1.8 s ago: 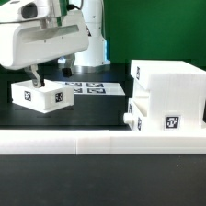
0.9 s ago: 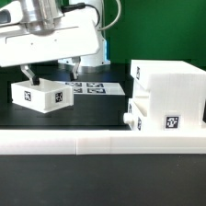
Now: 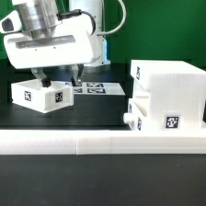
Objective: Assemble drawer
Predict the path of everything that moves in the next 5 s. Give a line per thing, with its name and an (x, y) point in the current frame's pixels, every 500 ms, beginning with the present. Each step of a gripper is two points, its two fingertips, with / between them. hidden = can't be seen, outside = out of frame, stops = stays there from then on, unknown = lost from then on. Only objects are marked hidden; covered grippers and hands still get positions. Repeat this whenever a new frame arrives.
white drawer with knob: (42, 95) (42, 95) (44, 95) (48, 96) (52, 97) (63, 93) (67, 95) (75, 96) (84, 95) (86, 95) (82, 95)
gripper: (49, 87)/(75, 86) (56, 96)/(81, 96) (59, 101)/(79, 101) (68, 101)/(71, 101) (76, 100)/(79, 100) (89, 91)/(91, 91) (89, 91)/(92, 90) (83, 88)/(84, 87) (79, 90)/(80, 89) (78, 91)/(79, 90) (73, 91)/(73, 90)

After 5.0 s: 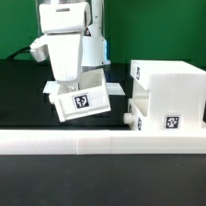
white drawer with knob: (82, 95) (94, 95) (101, 97) (106, 94) (108, 95) (110, 94) (112, 95) (112, 96) (113, 97) (117, 97) (119, 96)
gripper: (73, 91)/(73, 90) (82, 90)/(82, 89) (87, 91)/(87, 90) (89, 90)/(88, 89) (91, 91)/(90, 91) (93, 92)/(93, 91) (94, 91)/(94, 91) (94, 92)/(93, 91) (96, 91)/(95, 91) (97, 93)/(96, 92) (102, 92)/(101, 91)

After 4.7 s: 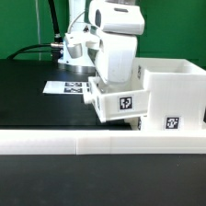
white drawer with knob: (118, 97) (119, 96) (120, 96) (121, 97) (121, 98) (121, 98) (120, 97) (118, 97) (117, 97) (117, 97) (123, 97)
gripper: (100, 92)/(100, 91) (102, 92)/(102, 91) (103, 91)/(102, 91) (103, 92)/(103, 91) (107, 93)/(107, 92) (105, 93)/(105, 92) (104, 92)/(104, 91) (97, 93)/(97, 92) (101, 93)/(101, 92) (102, 93)/(101, 92) (106, 92)/(105, 91)

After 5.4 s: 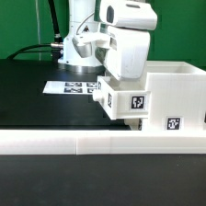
white drawer with knob: (128, 97) (129, 97) (129, 97) (129, 97) (129, 97) (129, 97) (129, 97) (129, 97) (133, 96) (150, 96) (151, 96)
gripper: (110, 93)/(110, 92) (111, 95)/(110, 92) (118, 86)/(111, 77) (102, 72)/(96, 63) (96, 78)/(90, 68) (81, 94)/(73, 82) (91, 104)/(84, 89) (95, 104)/(88, 89) (106, 104)/(100, 89) (127, 104)/(118, 88) (125, 104)/(114, 89)

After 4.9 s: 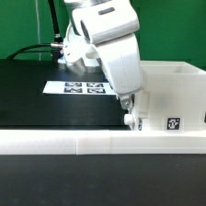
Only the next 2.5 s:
white drawer with knob: (151, 96) (152, 96) (152, 96) (152, 96) (153, 96) (159, 96)
gripper: (125, 104)/(115, 89) (126, 104)/(115, 89) (123, 106)/(113, 90) (126, 106)/(113, 91) (127, 106)/(117, 90) (132, 107)/(124, 91)

